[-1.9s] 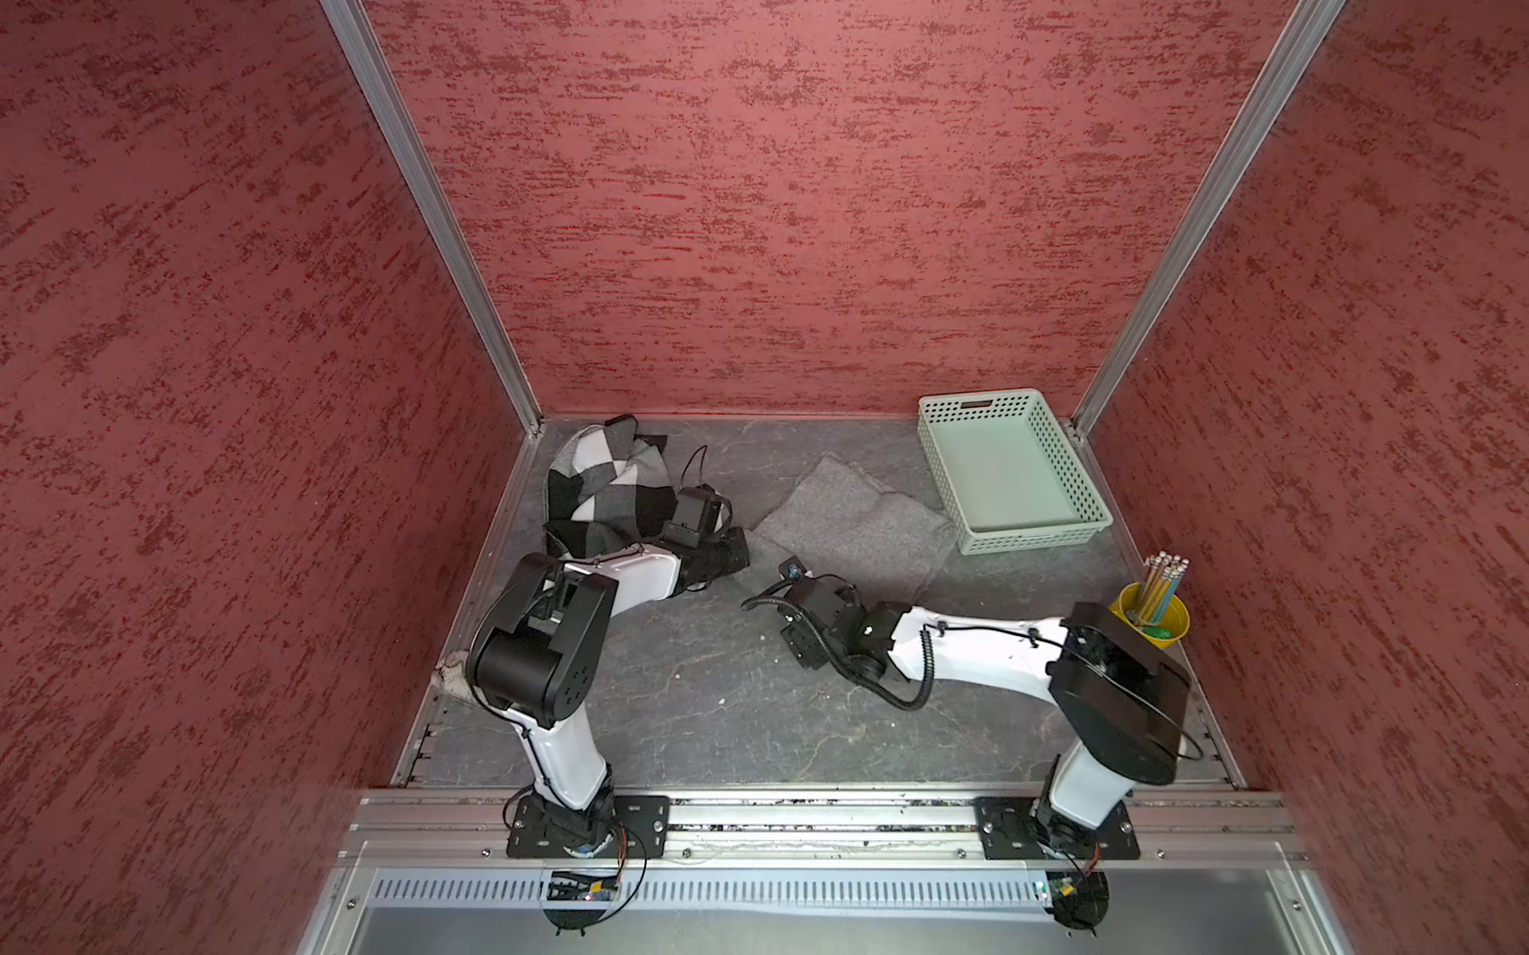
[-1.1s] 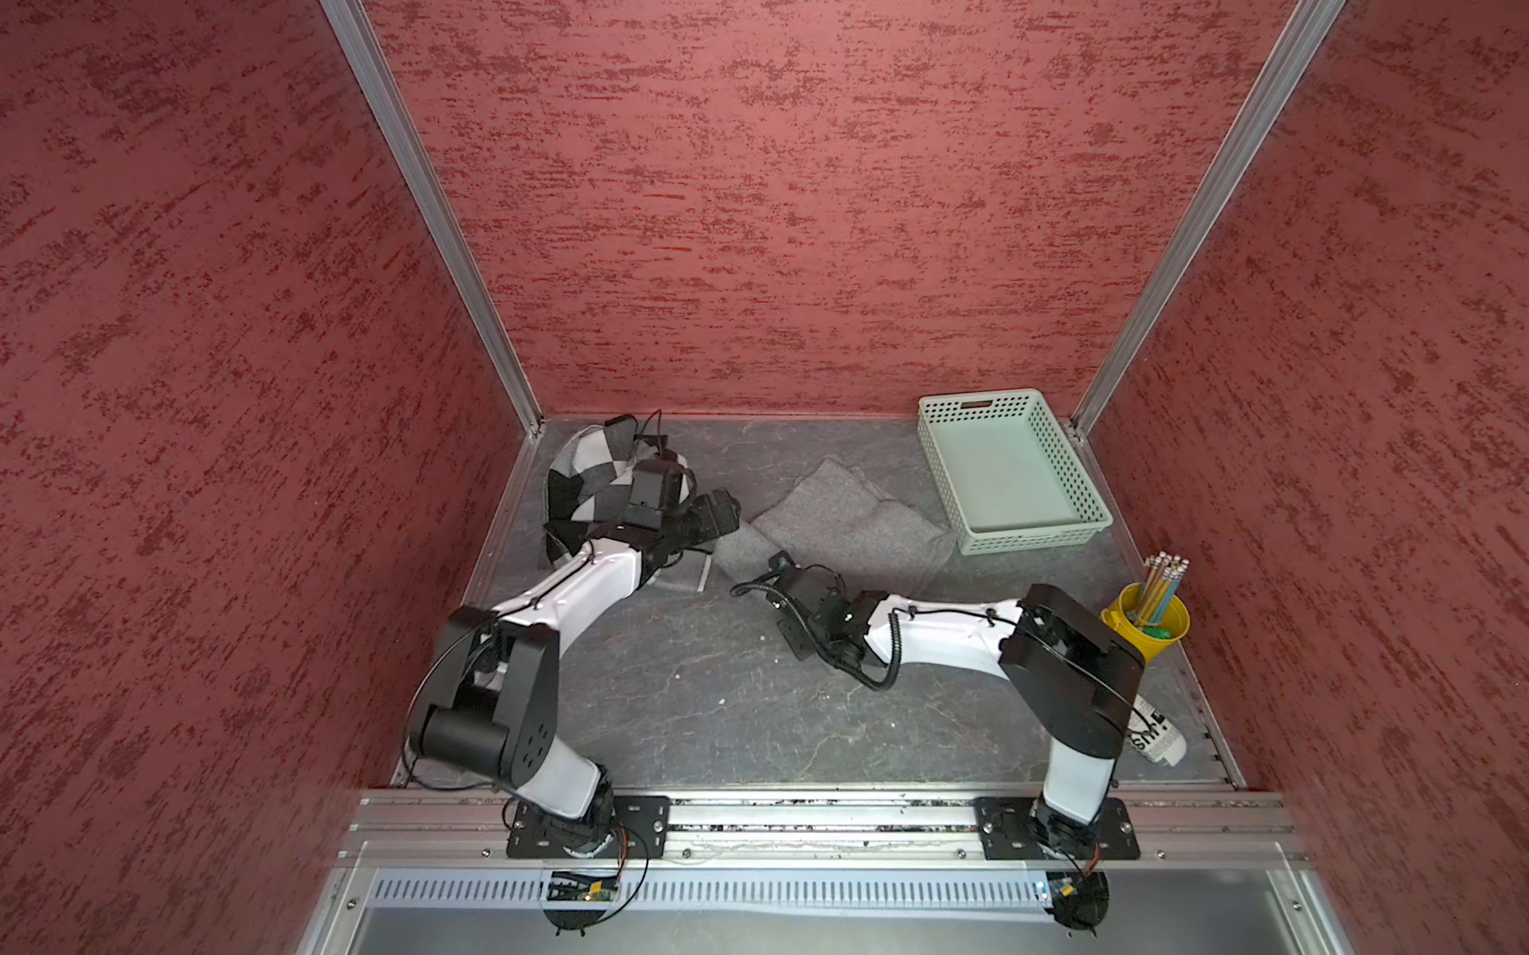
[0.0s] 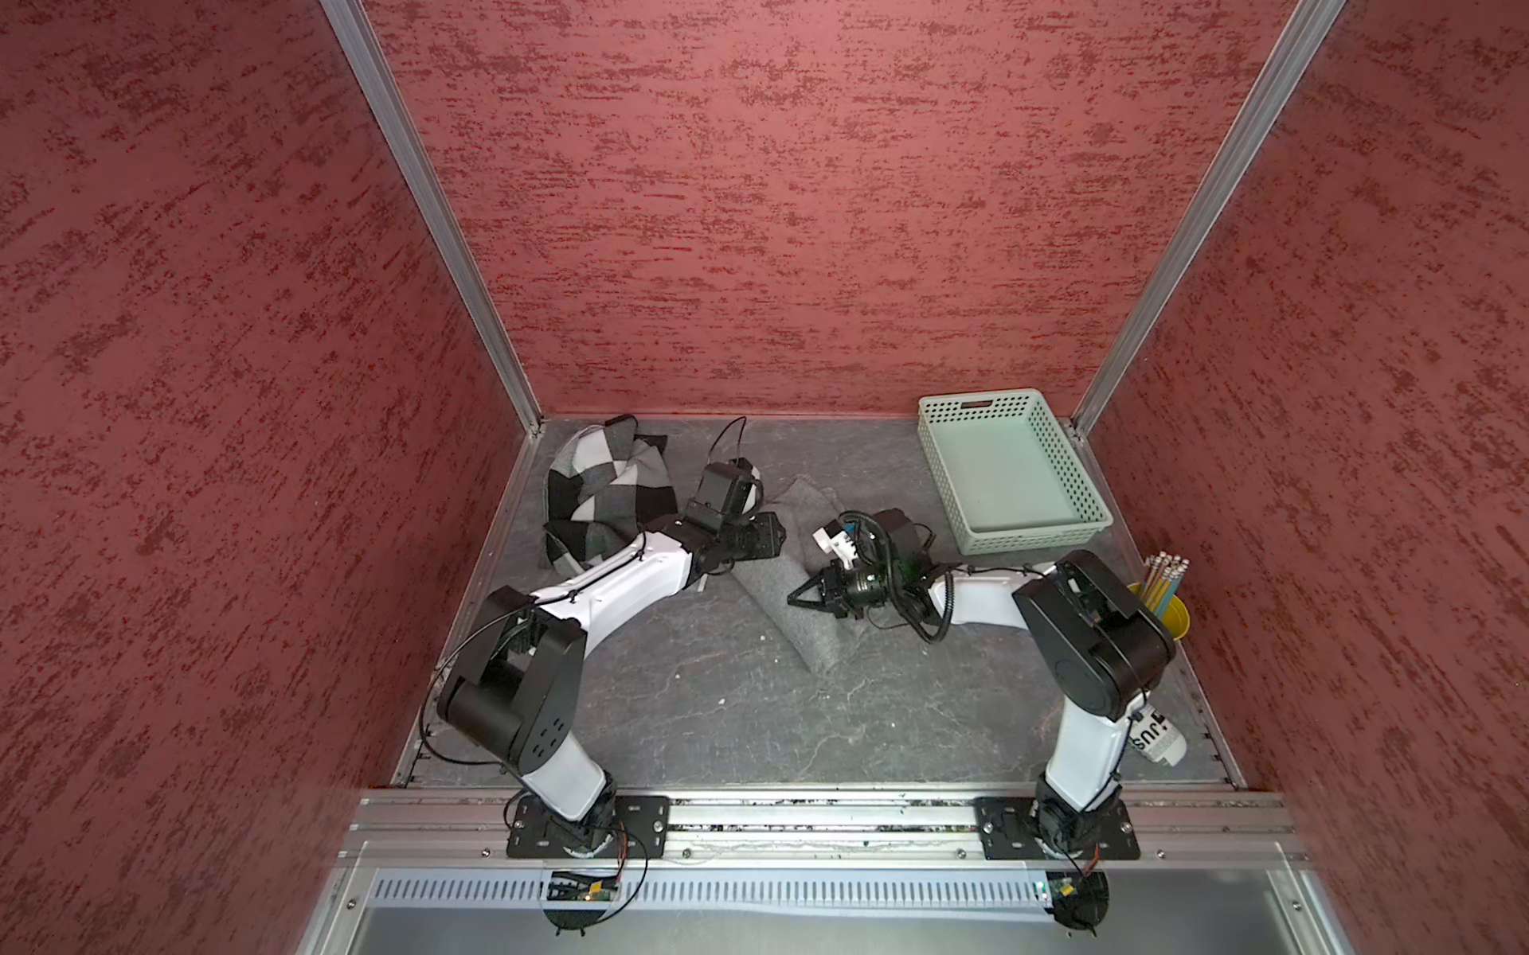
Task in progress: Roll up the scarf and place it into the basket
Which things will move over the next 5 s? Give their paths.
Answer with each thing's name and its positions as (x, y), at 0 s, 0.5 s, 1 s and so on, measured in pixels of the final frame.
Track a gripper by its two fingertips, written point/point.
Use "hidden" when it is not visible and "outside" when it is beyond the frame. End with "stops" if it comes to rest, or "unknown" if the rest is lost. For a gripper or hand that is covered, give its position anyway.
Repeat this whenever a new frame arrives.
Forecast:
plain grey scarf: (827, 561) (812, 574) (807, 581) (805, 586) (805, 585) (807, 585) (810, 583) (815, 575) (817, 572) (810, 572) (802, 594)
robot's left gripper: (762, 537)/(785, 535) (714, 532)/(769, 522) (689, 583)/(744, 568) (690, 590)/(715, 582) (689, 567)/(729, 554) (752, 569)/(768, 564) (759, 566)/(769, 562) (764, 565)/(773, 560) (766, 558)/(778, 553) (722, 519)/(744, 507) (727, 550)/(752, 542)
robot's right gripper: (788, 599)/(790, 601) (770, 618)/(773, 618) (759, 636)/(762, 635) (756, 639)/(759, 639) (782, 629)/(785, 631) (784, 627)/(788, 629) (797, 588)/(827, 587) (761, 648)/(799, 622) (794, 642)/(823, 618) (793, 630)/(797, 627) (786, 635)/(789, 635)

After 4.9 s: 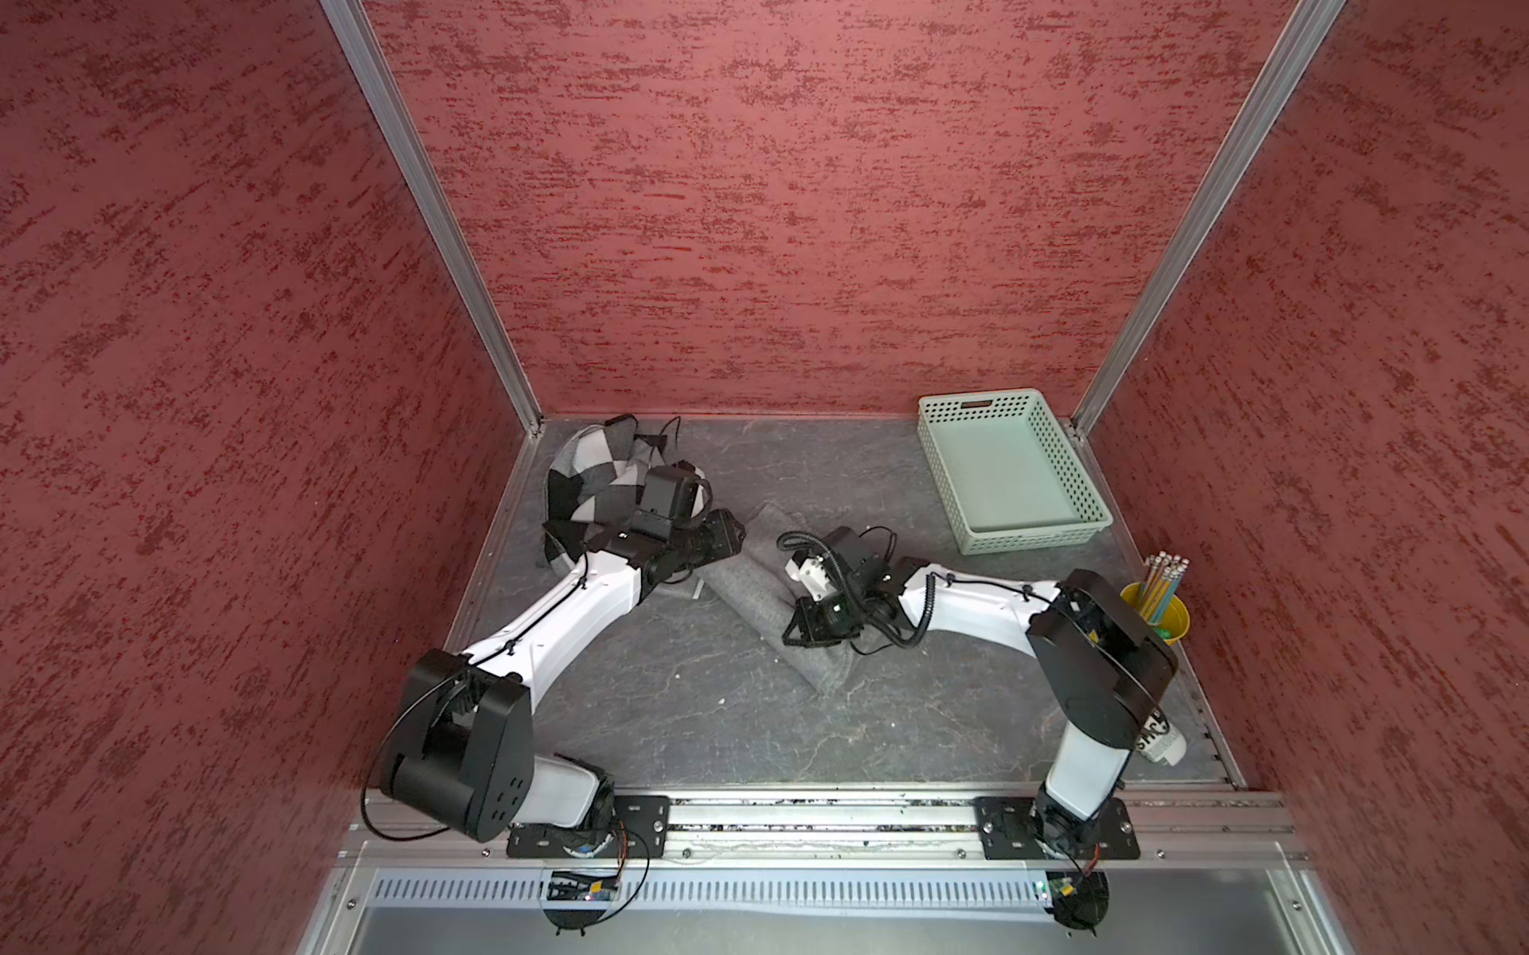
plain grey scarf: (800, 594) (807, 590) (818, 577) (815, 571) (823, 560) (829, 552) (824, 549) (815, 556) (795, 595) stops
robot's left gripper: (719, 540)/(744, 531) (752, 567)/(773, 562) (769, 546)/(781, 541) (773, 542)/(785, 537) (775, 542)/(786, 537) (777, 540)/(789, 534) (777, 539)/(789, 534) (750, 517)/(764, 509) (765, 540)/(781, 535) stops
robot's right gripper: (784, 640)/(788, 640) (790, 627)/(795, 629) (810, 581)/(832, 584) (758, 618)/(788, 600) (793, 621)/(829, 597) (803, 593)/(839, 565) (819, 603)/(855, 569) (805, 605)/(812, 600) (795, 619)/(800, 620) (788, 620)/(796, 625) (816, 575)/(844, 577)

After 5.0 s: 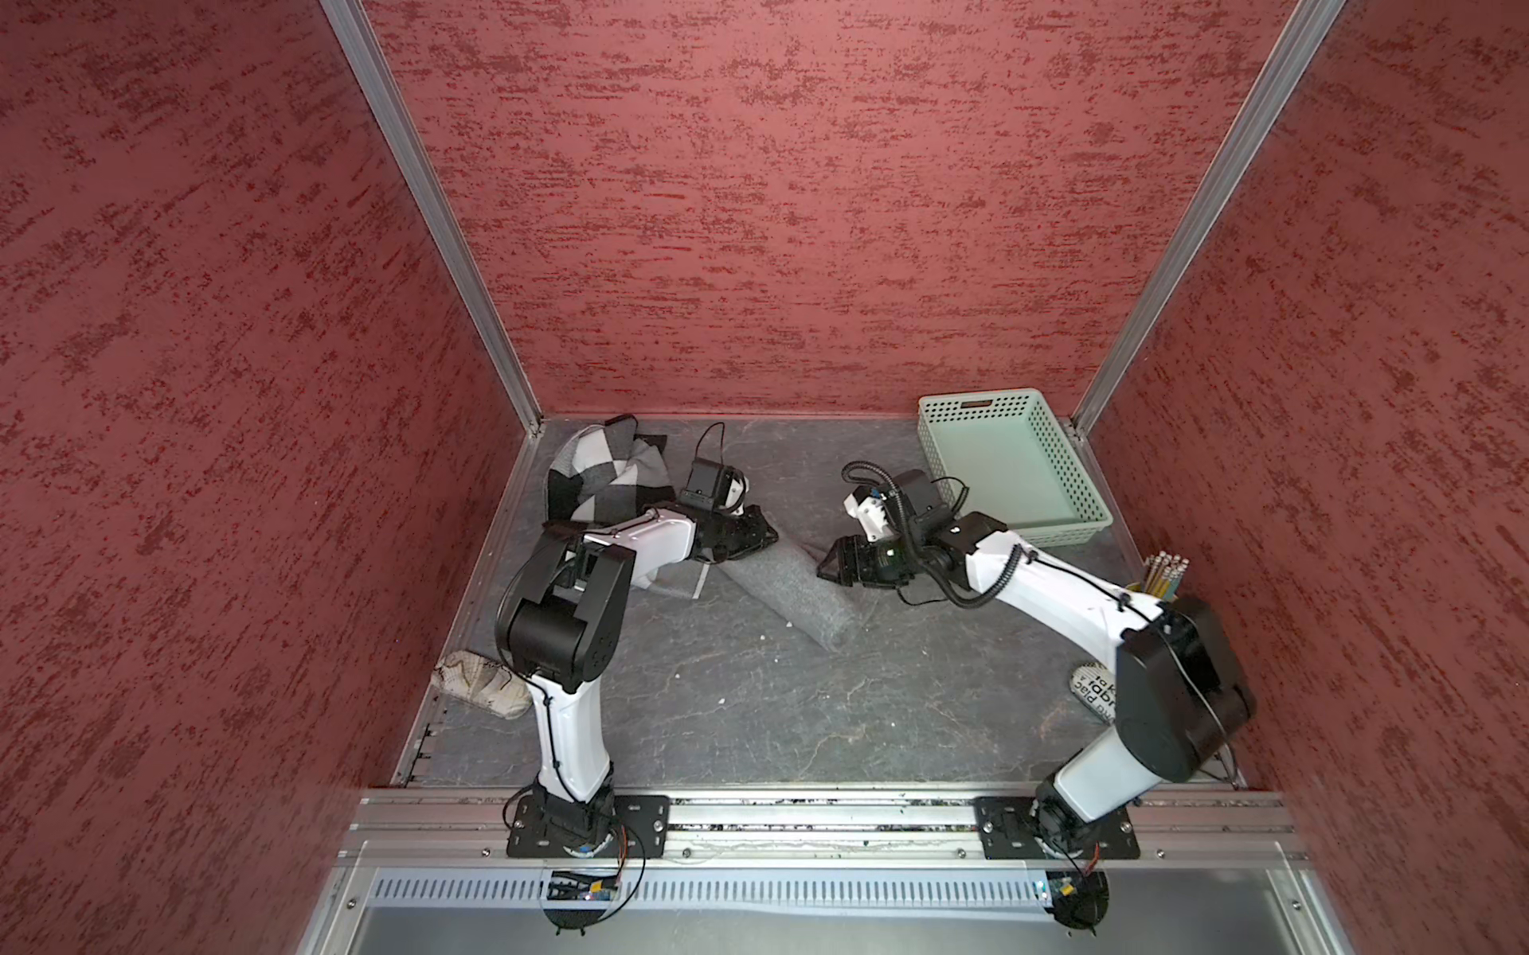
plain grey scarf: (793, 587) (793, 583) (788, 575) (781, 554) (784, 585) (788, 572) (788, 571) (788, 573) (780, 571) (772, 569) (788, 530)
robot's left gripper: (765, 542)/(776, 538) (767, 538)/(778, 534) (769, 534)/(782, 529) (719, 505)/(754, 488) (733, 558)/(775, 541) (746, 543)/(781, 527) (748, 536)/(782, 522) (748, 536)/(781, 522) (748, 535)/(776, 521) (730, 527)/(761, 507) (665, 467)/(702, 436)
robot's right gripper: (816, 575)/(844, 577) (780, 616)/(820, 585) (799, 612)/(834, 572) (806, 605)/(829, 584) (783, 636)/(813, 620) (758, 639)/(806, 618) (794, 555)/(843, 554) (788, 567)/(830, 573) (775, 573)/(795, 580) (777, 575)/(779, 576) (790, 542)/(792, 543)

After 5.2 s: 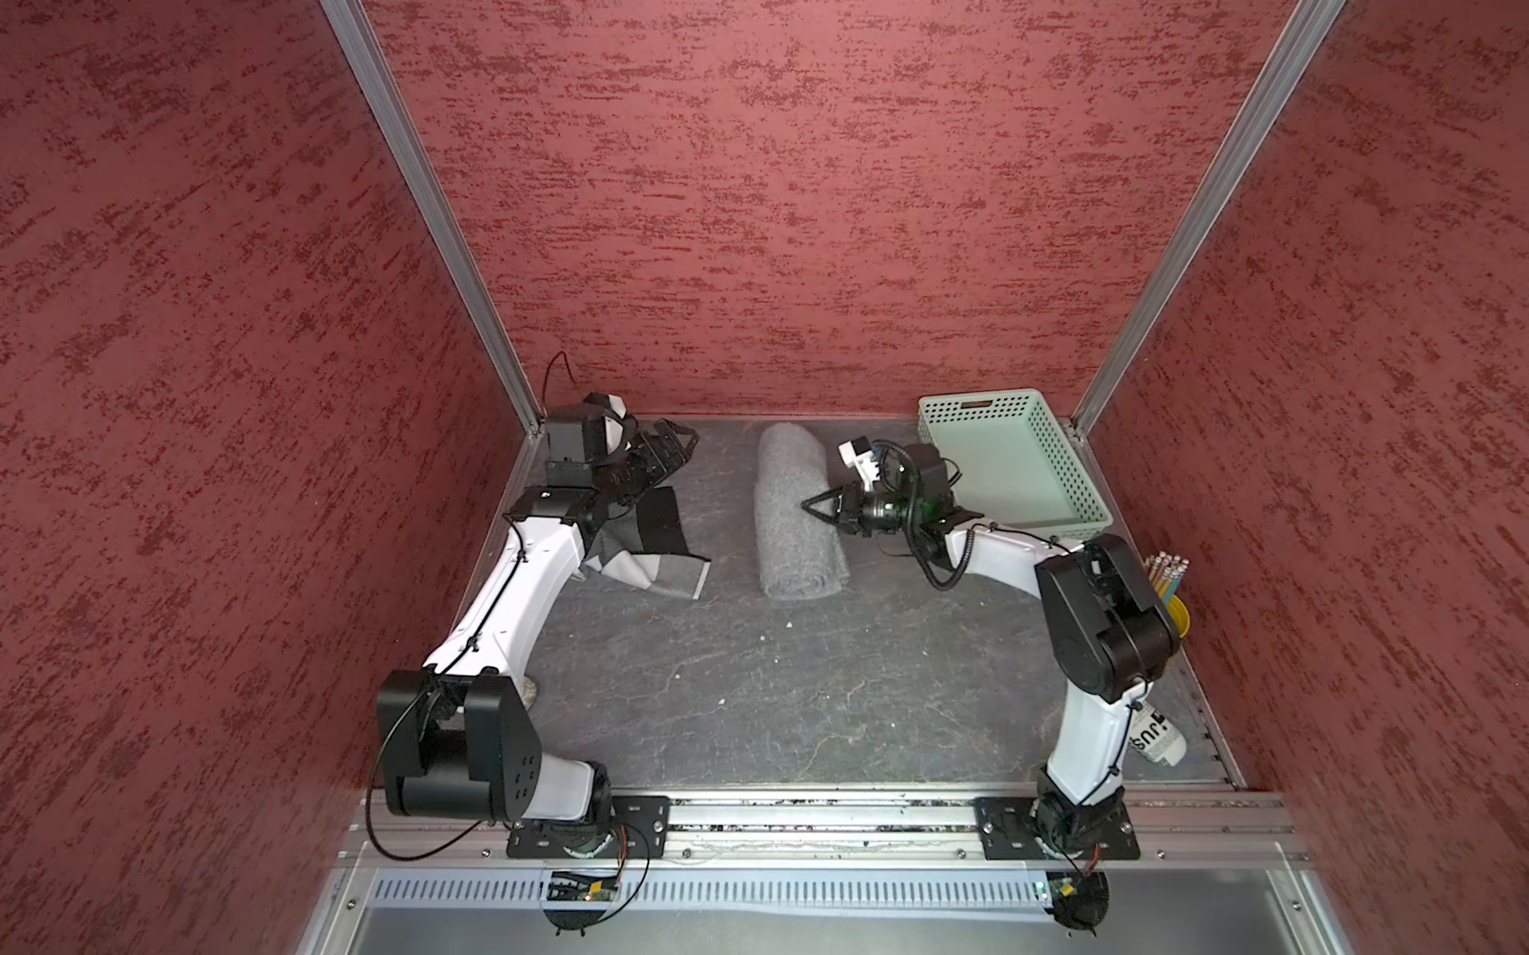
plain grey scarf: (798, 511) (913, 456) (988, 430) (983, 458) (951, 480) (926, 482) stops
light green plastic basket: (1011, 470) (1011, 470) (1009, 472) (1004, 477) (977, 487) (960, 489) stops
robot's left gripper: (657, 467)/(696, 436) (662, 485)/(700, 455) (662, 493)/(700, 463) (660, 495)/(700, 466) (660, 495)/(700, 466) (660, 496)/(700, 467) (738, 517)/(783, 499) (837, 528)/(876, 516) (853, 528)/(881, 517) (850, 495)/(874, 481) (862, 490)/(885, 475)
robot's right gripper: (804, 504)/(805, 505) (921, 406)/(923, 407) (1007, 424)/(1012, 425) (994, 462)/(998, 463) (943, 479)/(946, 479) (927, 502)/(941, 508) (956, 473)/(988, 485) (931, 525)/(945, 527) (930, 521)/(956, 524) (962, 466)/(985, 475) (949, 479)/(966, 486)

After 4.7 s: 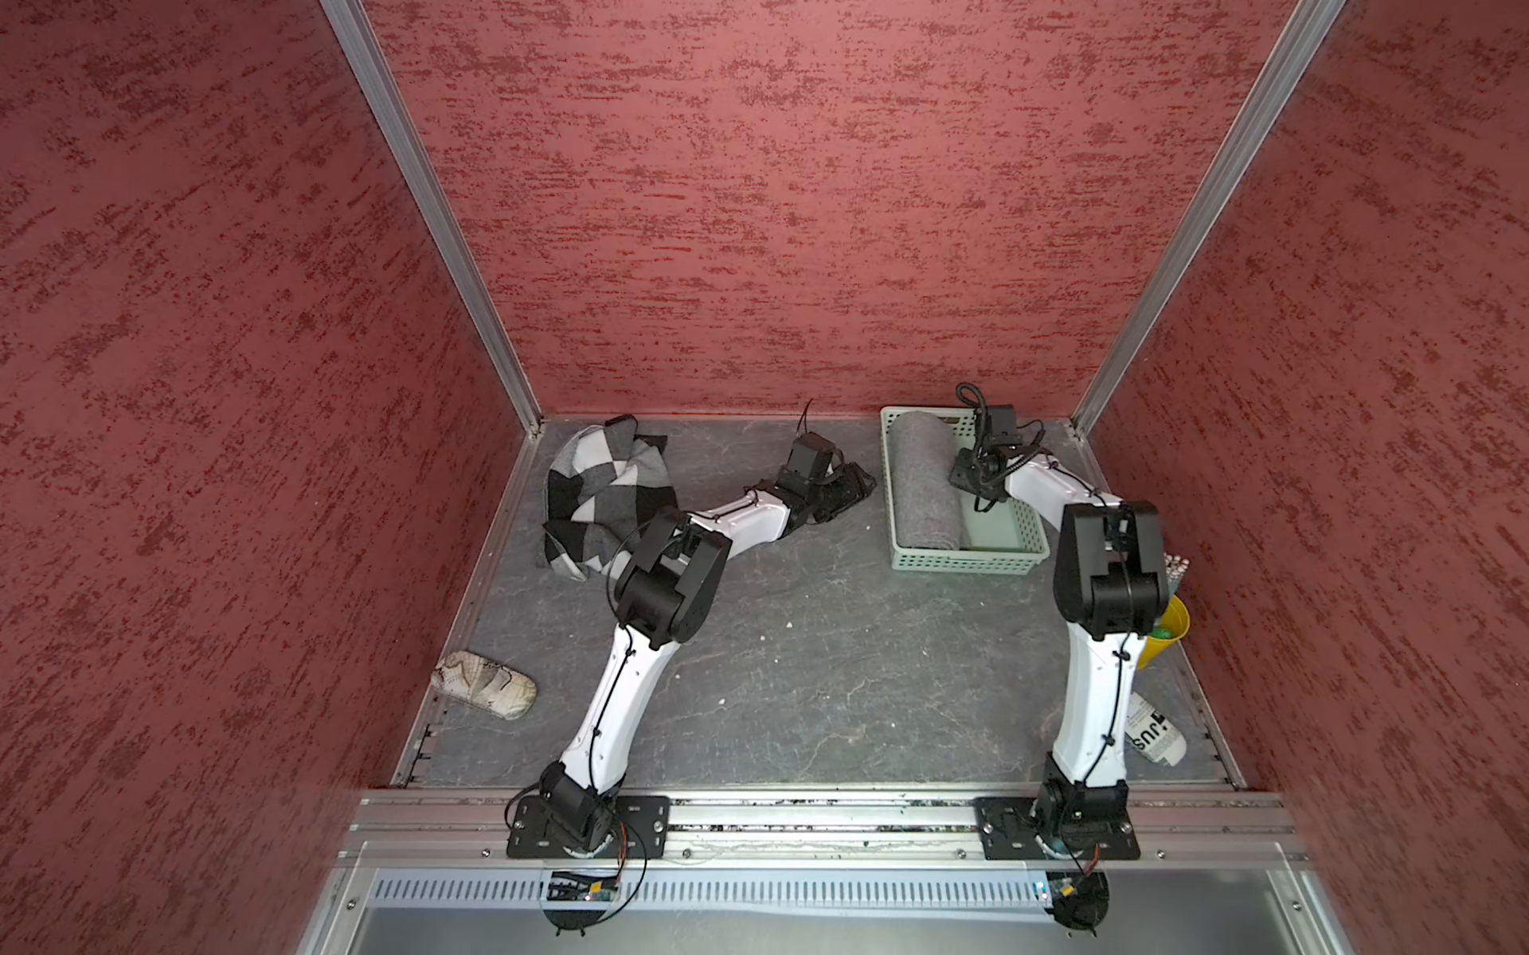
black and white checkered scarf: (619, 506) (619, 506) (619, 506) (619, 506) (619, 506) (632, 505) (693, 525) (766, 575) stops
robot's left gripper: (853, 496)/(876, 481) (870, 491)/(894, 477) (875, 496)/(901, 479) (792, 466)/(831, 442) (547, 521)/(584, 477) (550, 545)/(585, 507) (710, 553)/(715, 550) (740, 554)/(773, 535) (611, 543)/(646, 507) (645, 517)/(666, 495) (633, 486)/(635, 483)
robot's right gripper: (962, 474)/(981, 481) (935, 470)/(952, 477) (962, 458)/(985, 468) (927, 452)/(951, 458) (789, 520)/(808, 517) (825, 531)/(844, 530) (849, 535)/(869, 536) (839, 539)/(862, 540) (797, 603)/(834, 601) (812, 635)/(839, 635) (911, 638)/(911, 638)

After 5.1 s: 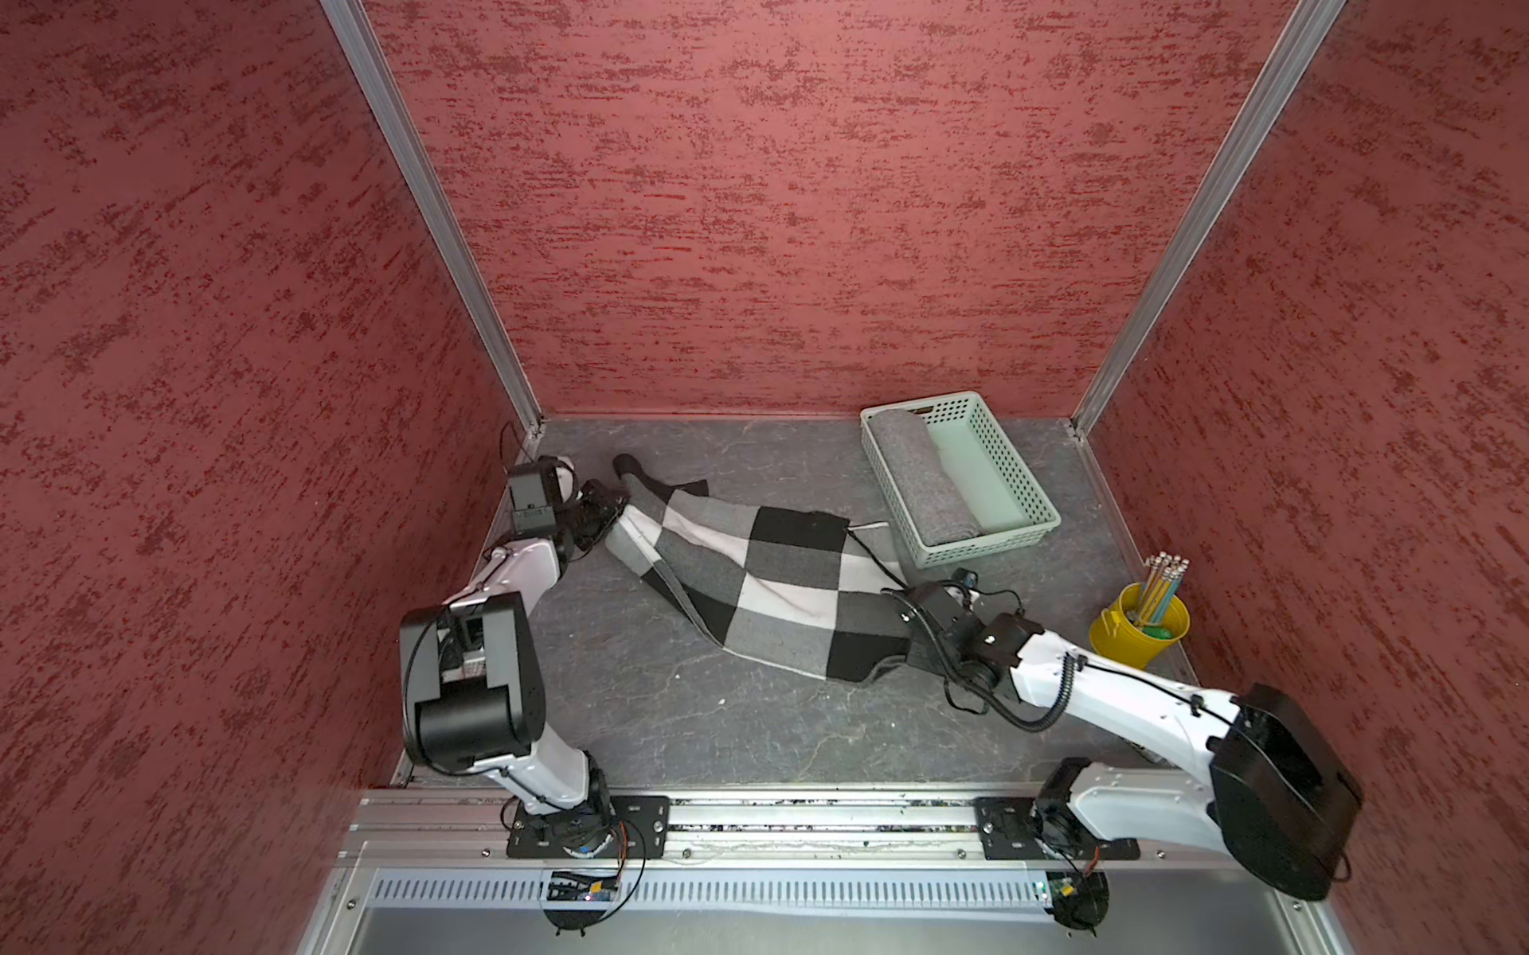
black and white checkered scarf: (767, 578) (813, 619) (833, 634) (831, 613) (828, 544) (823, 541) (819, 540) (816, 542) (807, 547) (798, 553) (782, 535)
robot's left gripper: (625, 501)/(629, 496) (602, 597)/(635, 556) (638, 558)/(666, 528) (664, 486)/(666, 484) (666, 455)/(699, 434) (581, 470)/(599, 451) (592, 449)/(605, 431) (604, 449)/(615, 430) (619, 443)/(620, 442) (577, 401)/(578, 400) (489, 399)/(489, 398)
robot's right gripper: (929, 646)/(930, 646) (1007, 663)/(1008, 663) (1029, 664)/(1030, 665) (1029, 642)/(1030, 643) (1031, 644)/(1032, 645) (1030, 637)/(1031, 637) (1032, 632)/(1033, 632) (1031, 627)/(1032, 627) (1033, 624)/(1033, 624) (1069, 612)/(1070, 612) (1107, 589)/(1108, 590)

